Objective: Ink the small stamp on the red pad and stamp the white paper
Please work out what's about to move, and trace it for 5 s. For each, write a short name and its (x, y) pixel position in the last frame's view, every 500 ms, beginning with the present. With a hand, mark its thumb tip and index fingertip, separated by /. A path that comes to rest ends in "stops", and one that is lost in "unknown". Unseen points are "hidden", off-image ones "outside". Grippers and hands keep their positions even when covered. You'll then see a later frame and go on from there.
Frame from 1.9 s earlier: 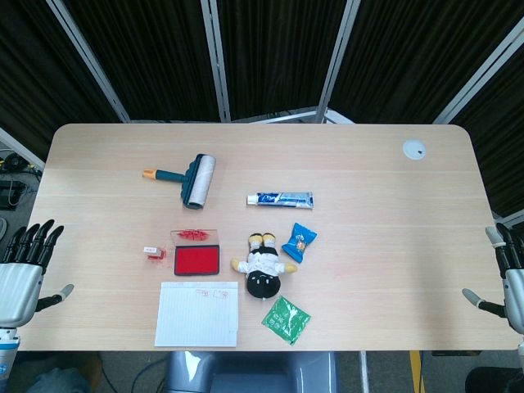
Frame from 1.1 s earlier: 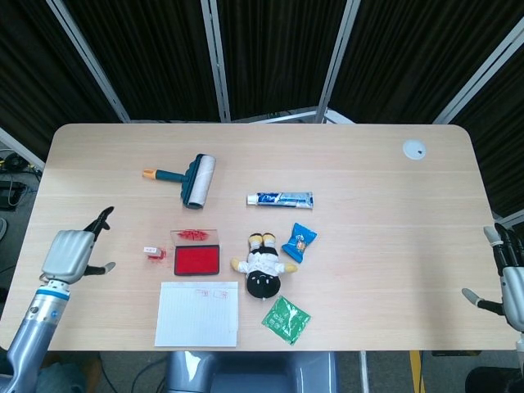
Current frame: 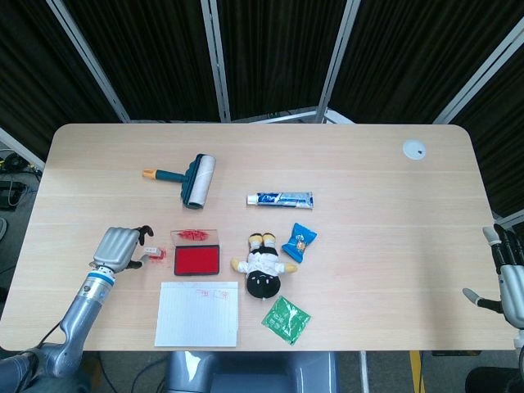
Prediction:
small white and red stamp: (153, 252) (154, 252) (156, 250) (156, 250) (156, 250) (156, 250) (160, 251) (173, 253) (191, 255) (197, 257) (197, 257)
left robot hand: (147, 256)/(151, 235) (151, 252)/(155, 239) (153, 251)/(156, 242) (151, 252)/(155, 241) (151, 253)/(154, 242) (152, 252)/(155, 243) (156, 253)/(159, 244) (168, 255)/(173, 247) (188, 257)/(192, 248) (194, 259)/(198, 250) (196, 259)/(200, 251)

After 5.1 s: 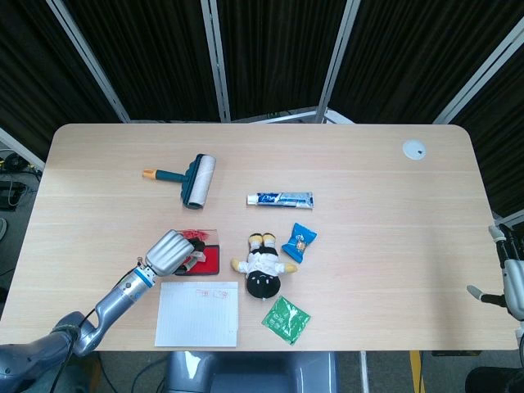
small white and red stamp: (197, 257) (198, 257) (196, 259) (189, 273) (178, 290) (181, 293) (183, 294) (183, 294) (183, 294) (187, 288) (203, 294)
left robot hand: (196, 259)/(200, 251) (196, 259)/(200, 251) (194, 261)/(198, 252) (185, 275)/(190, 266) (174, 292)/(180, 283) (177, 295)/(183, 287) (179, 297)/(185, 288) (180, 297)/(186, 288) (180, 297)/(186, 288) (183, 291)/(188, 282) (200, 296)/(206, 288)
right robot hand: (468, 287)/(491, 227) (468, 287)/(491, 227) (468, 287)/(491, 226) (469, 287)/(493, 226) (470, 288)/(496, 227) (473, 288)/(499, 227) (474, 287)/(500, 226) (474, 287)/(501, 226) (474, 287)/(500, 226) (474, 287)/(501, 226) (477, 287)/(505, 225)

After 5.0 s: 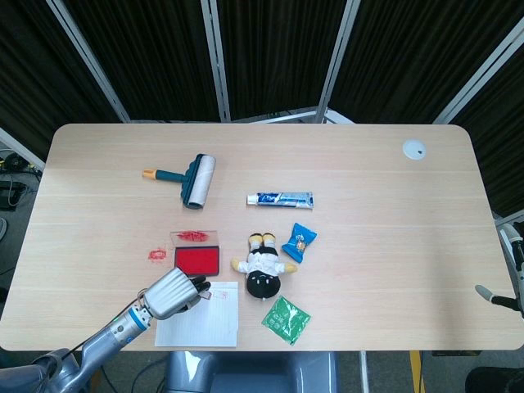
small white and red stamp: (203, 294) (215, 301) (217, 305) (217, 306) (217, 306) (217, 306) (213, 302) (202, 283) (159, 254) (137, 250) (144, 252)
left robot hand: (200, 296)/(206, 288) (212, 305)/(219, 296) (215, 309)/(221, 300) (215, 309)/(222, 300) (215, 309)/(222, 300) (216, 309)/(223, 300) (211, 305)/(218, 295) (198, 286)/(203, 277) (156, 258)/(159, 248) (135, 254)/(138, 244) (143, 257)/(148, 246)

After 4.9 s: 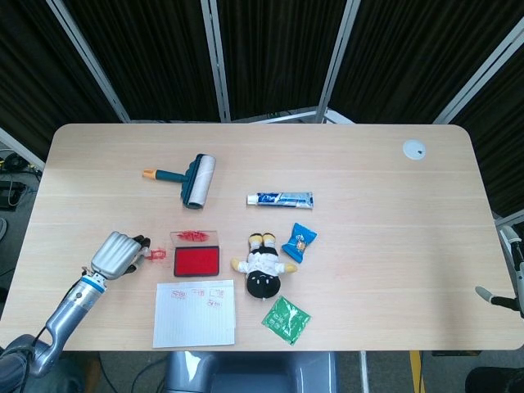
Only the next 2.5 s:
left robot hand: (142, 256)/(147, 246) (147, 258)/(151, 247) (147, 262)/(151, 250) (146, 262)/(151, 246) (137, 262)/(146, 235) (124, 260)/(128, 210)

